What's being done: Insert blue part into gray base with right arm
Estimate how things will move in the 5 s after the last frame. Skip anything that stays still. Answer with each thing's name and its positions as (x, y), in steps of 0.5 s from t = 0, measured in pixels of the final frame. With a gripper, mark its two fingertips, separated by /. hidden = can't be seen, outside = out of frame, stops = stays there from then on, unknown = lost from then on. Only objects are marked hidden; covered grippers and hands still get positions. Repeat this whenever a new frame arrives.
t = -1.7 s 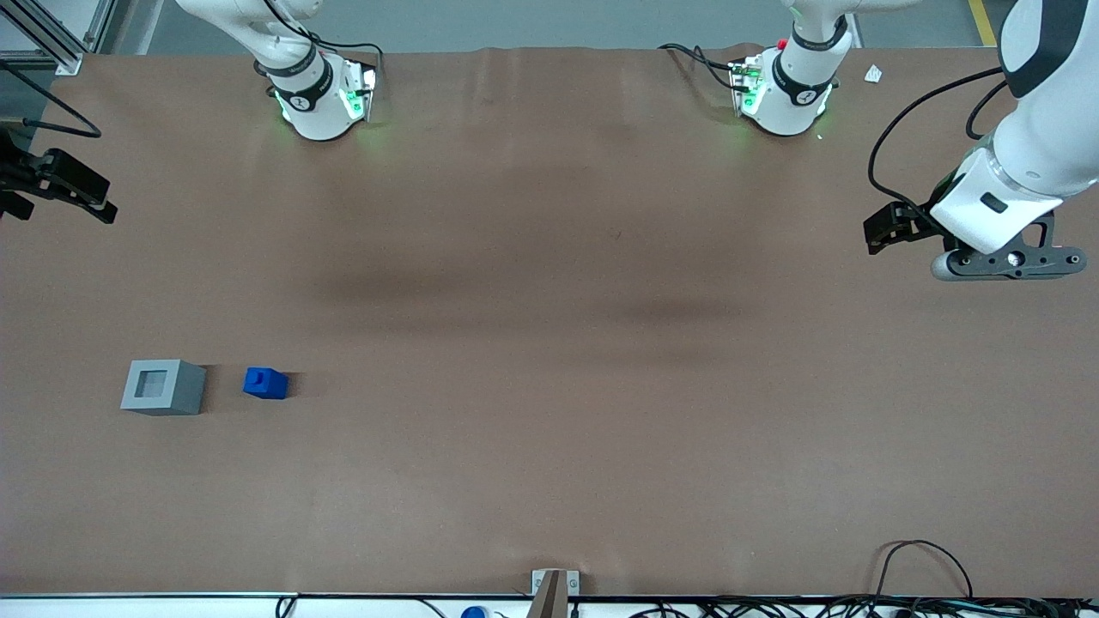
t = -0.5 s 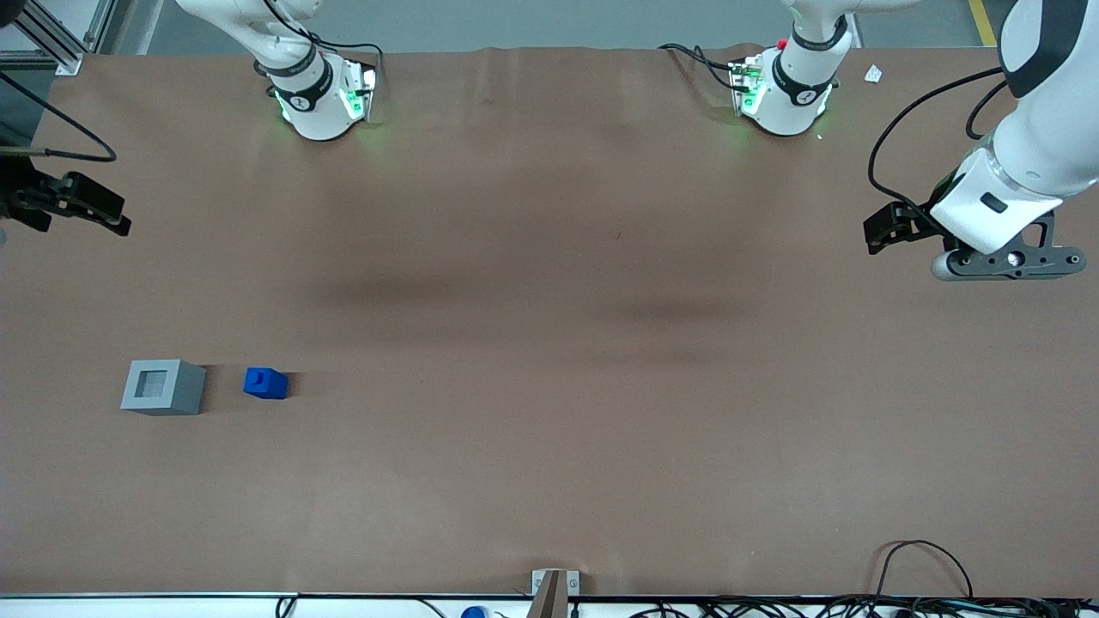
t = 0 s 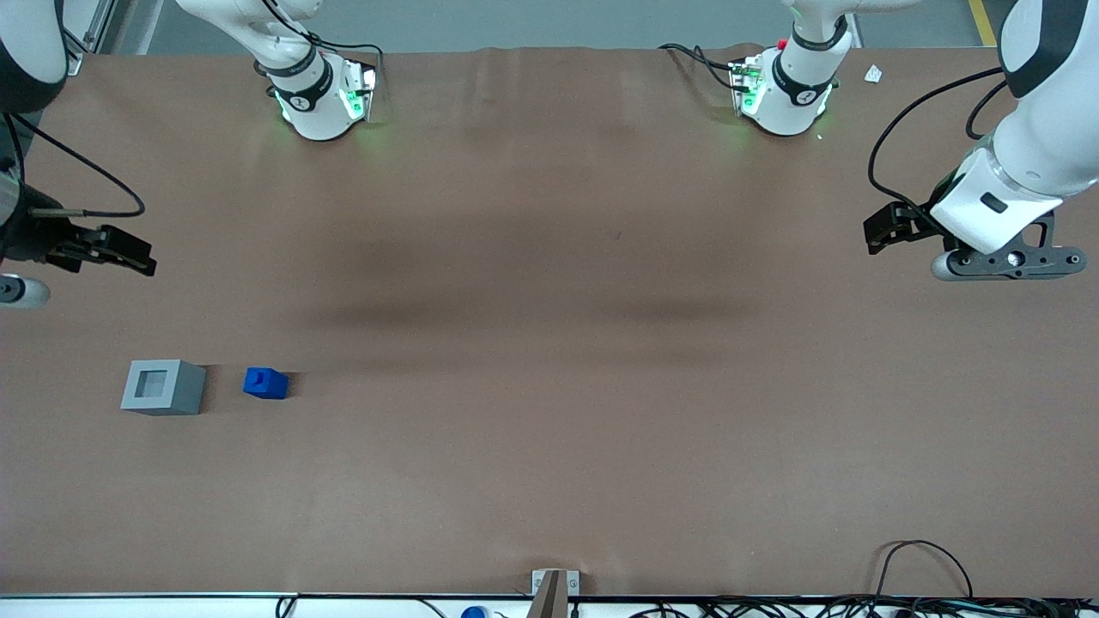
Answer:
blue part: (264, 383) (264, 383) (264, 383) (264, 383) (264, 383) (264, 383) (265, 383) (266, 385) (264, 385) (259, 383) (235, 376)
gripper: (86, 268)/(152, 270) (116, 299)/(177, 301) (149, 338)/(206, 340) (186, 378)/(237, 381) (218, 387)/(265, 390) (232, 384)/(278, 387) (239, 380)/(283, 383) (243, 381)/(278, 383) (249, 381)/(275, 383) (249, 381)/(273, 383) (220, 373)/(246, 375)

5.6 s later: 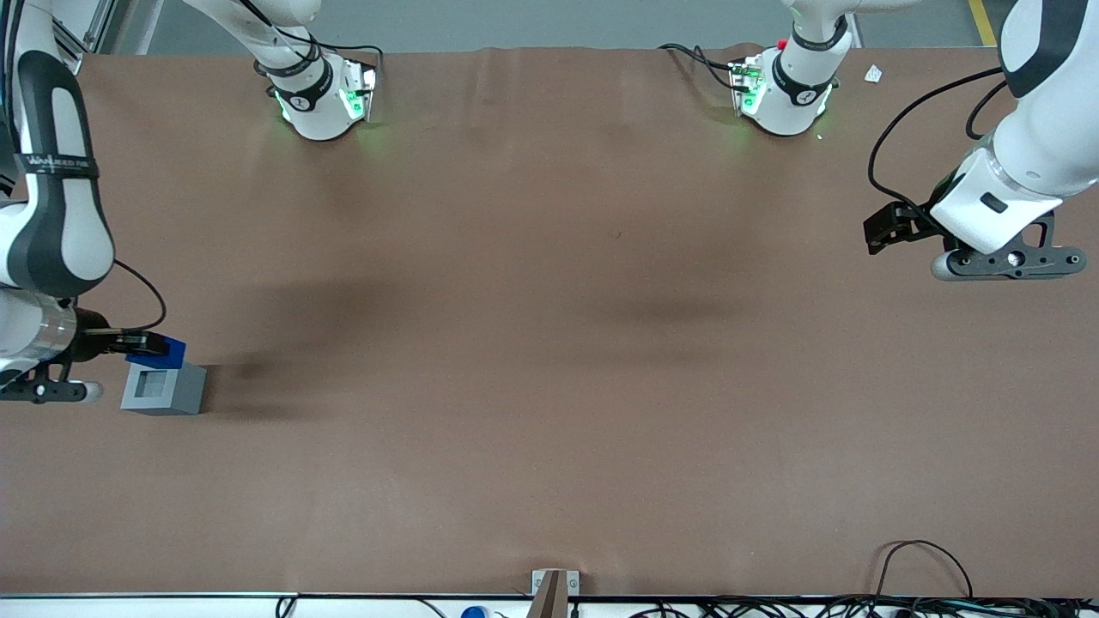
blue part: (158, 352) (146, 356) (146, 364) (148, 369) (147, 375) (142, 377) (137, 378) stops
gripper: (139, 349)/(167, 350) (133, 352)/(159, 352) (131, 363)/(156, 363) (132, 368)/(158, 368) (131, 375)/(157, 374) (123, 378)/(149, 377) (120, 378)/(146, 377) (118, 380)/(144, 379) stops

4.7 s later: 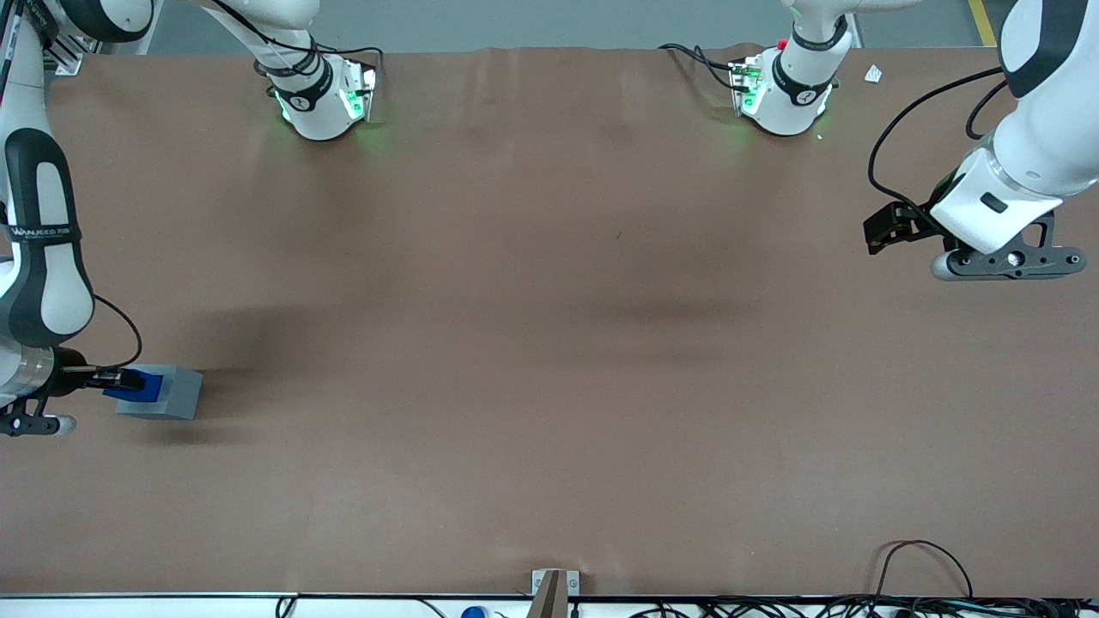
gripper: (118, 385)/(144, 386) (118, 386)/(144, 387) (122, 385)/(147, 385) (121, 386)/(146, 387) (118, 389)/(143, 390) (118, 389)/(145, 390) (107, 388)/(153, 390) (90, 372)/(140, 372) (30, 337)/(88, 338) (7, 273)/(74, 276) outside/(68, 223)

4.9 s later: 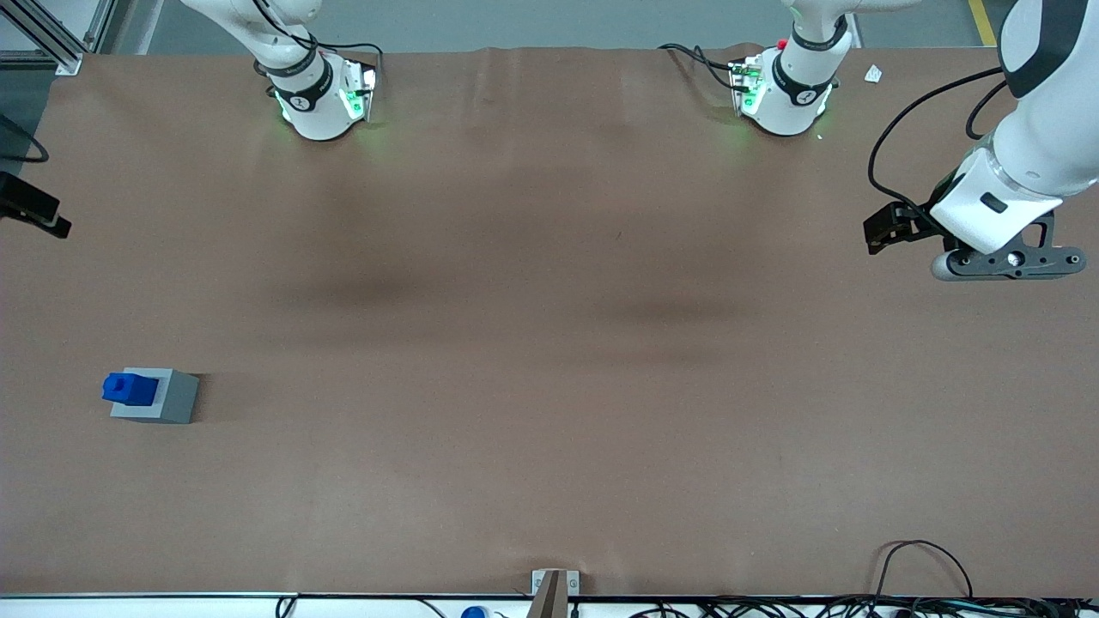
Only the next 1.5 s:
gripper: outside/(68, 233) (22, 211)/(94, 212) (53, 211)/(125, 210) (22, 209)/(95, 212)

